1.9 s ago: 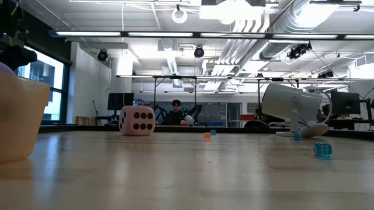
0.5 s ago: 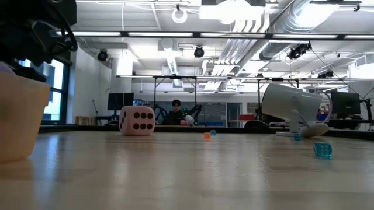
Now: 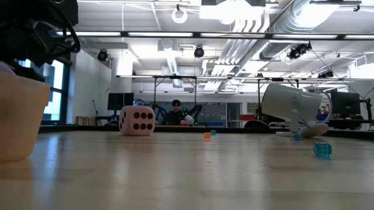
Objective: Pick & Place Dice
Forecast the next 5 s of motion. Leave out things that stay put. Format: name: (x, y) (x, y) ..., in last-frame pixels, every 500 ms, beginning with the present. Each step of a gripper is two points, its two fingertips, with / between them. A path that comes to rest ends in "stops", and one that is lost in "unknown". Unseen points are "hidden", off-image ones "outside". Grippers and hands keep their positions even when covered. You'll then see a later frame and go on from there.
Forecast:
robot's left gripper: outside outside outside (23, 47)/outside (36, 58)/(5, 52) (13, 54)/(9, 49) outside outside outside outside outside

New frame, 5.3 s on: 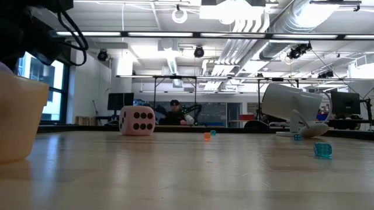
large red die: hidden hidden hidden (42, 112) hidden hidden hidden (8, 49) hidden hidden hidden
robot's left gripper: outside outside outside (14, 133)/(7, 125) outside outside (2, 138)/outside (21, 51)/outside outside outside outside

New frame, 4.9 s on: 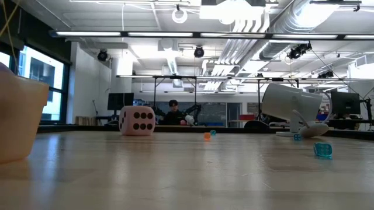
orange plastic bin: (20, 117) (22, 117) (27, 117) (34, 117) (35, 117) (36, 117) (37, 117) (38, 117) (39, 117) stops

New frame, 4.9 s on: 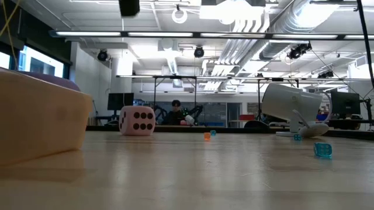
robot's left gripper: outside outside (15, 5)/outside outside outside outside outside outside outside outside outside
robot's right gripper: outside outside outside outside outside outside (282, 33)/(289, 47) (349, 117)/(360, 114) (322, 129)/(334, 126) (316, 128)/(327, 125) (305, 128)/(316, 125)

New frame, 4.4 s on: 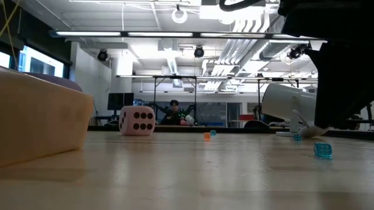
robot's right gripper: (315, 126)/(327, 124) (306, 128)/(317, 125) (295, 132)/(304, 130) (265, 117)/(275, 117) (254, 121)/(271, 120) (239, 120)/(273, 123) (233, 122)/(272, 127) (267, 137)/(310, 132) (258, 136)/(299, 133) (292, 147)/(337, 138) (301, 163)/(335, 156)

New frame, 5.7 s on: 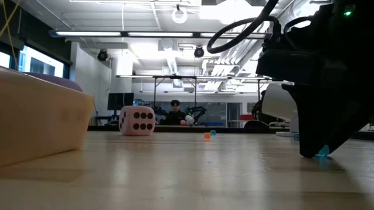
small translucent teal die: (320, 150) hidden hidden (91, 2) hidden hidden hidden hidden hidden hidden hidden
robot's right gripper: (306, 160)/(321, 156) (308, 159)/(312, 157) (215, 68)/(218, 72) outside outside outside outside (74, 39)/(114, 70) (107, 57)/(142, 74) stops

